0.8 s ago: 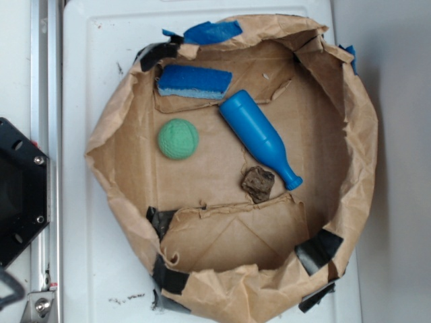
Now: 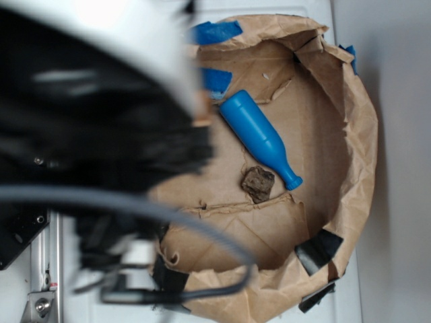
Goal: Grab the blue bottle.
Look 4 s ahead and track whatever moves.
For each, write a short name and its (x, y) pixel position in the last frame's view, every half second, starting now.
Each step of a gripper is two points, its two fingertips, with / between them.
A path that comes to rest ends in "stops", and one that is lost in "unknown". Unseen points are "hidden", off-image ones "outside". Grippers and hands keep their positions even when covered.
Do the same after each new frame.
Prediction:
blue plastic bottle: (259, 138) (259, 138) (259, 138) (259, 138) (260, 137) (261, 135) (261, 130) (261, 124) (247, 120)
robot's right gripper: (128, 138)/(116, 247) (218, 157)/(185, 249) (241, 150)/(206, 233) (275, 134)/(234, 193) (269, 136)/(228, 182) (287, 124)/(250, 168) (286, 133)/(256, 170) (281, 133)/(253, 170) (255, 115)/(241, 171)

